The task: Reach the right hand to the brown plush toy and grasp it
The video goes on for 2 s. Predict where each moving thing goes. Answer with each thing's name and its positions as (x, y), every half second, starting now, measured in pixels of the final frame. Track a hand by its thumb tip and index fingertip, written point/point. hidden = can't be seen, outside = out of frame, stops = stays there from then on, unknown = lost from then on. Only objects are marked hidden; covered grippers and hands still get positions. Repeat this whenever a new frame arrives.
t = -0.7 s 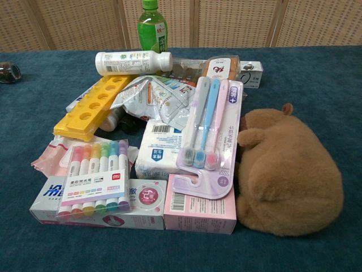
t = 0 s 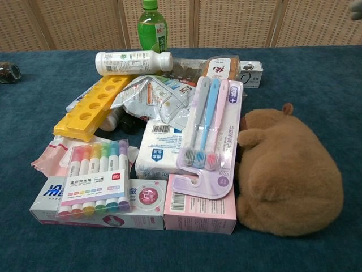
brown plush toy: (288, 173) (288, 173) (286, 174) (279, 178) (291, 182)
three-toothbrush pack: (210, 138) (210, 138) (208, 138) (197, 141) (192, 142)
five-fingered robot hand: (361, 74)/(351, 18) (352, 126)/(296, 65) (340, 179)/(252, 126) (331, 202)/(236, 164) (341, 192)/(250, 164)

